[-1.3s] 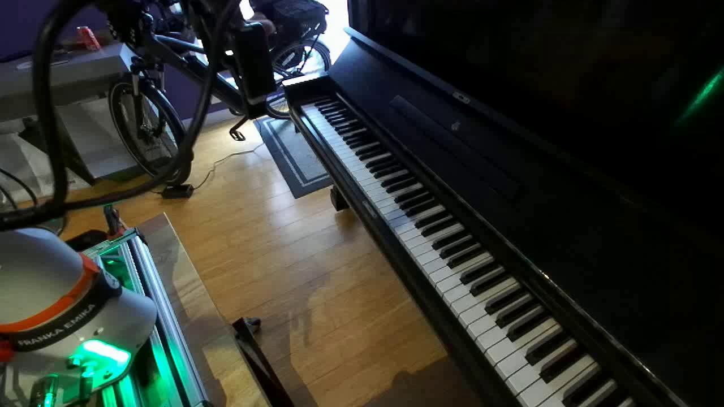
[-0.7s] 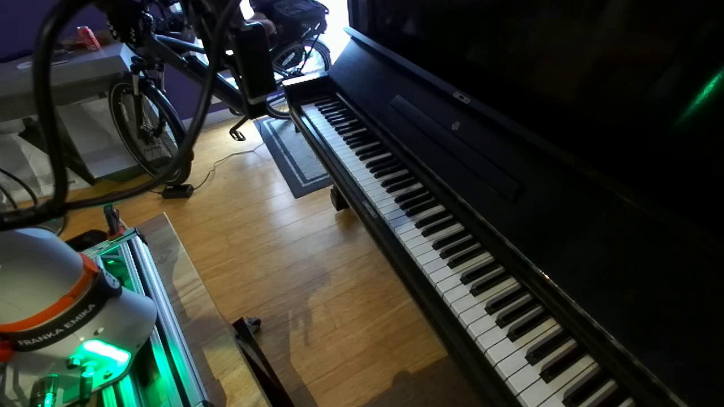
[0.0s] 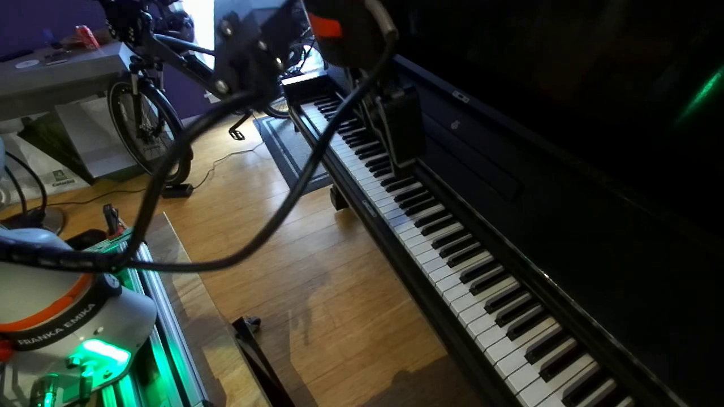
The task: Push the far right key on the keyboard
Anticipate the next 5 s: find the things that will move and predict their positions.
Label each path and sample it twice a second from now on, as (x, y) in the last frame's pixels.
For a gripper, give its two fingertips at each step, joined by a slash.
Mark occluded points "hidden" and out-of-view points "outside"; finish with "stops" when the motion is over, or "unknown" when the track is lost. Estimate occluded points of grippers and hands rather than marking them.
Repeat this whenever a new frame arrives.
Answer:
gripper: (404, 174)/(375, 129) (452, 256)/(430, 206) (488, 275)/(479, 256) (532, 312)/(531, 312) (565, 370)/(565, 369) (590, 390)/(589, 389) (604, 403)/(604, 403) outside outside outside outside

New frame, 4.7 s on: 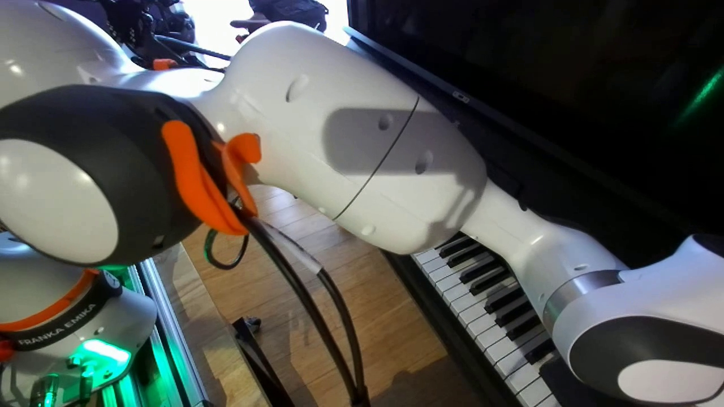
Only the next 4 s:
gripper: outside outside outside outside outside outside outside/(584, 373) (605, 388)/(559, 322) (528, 344)/(507, 287)

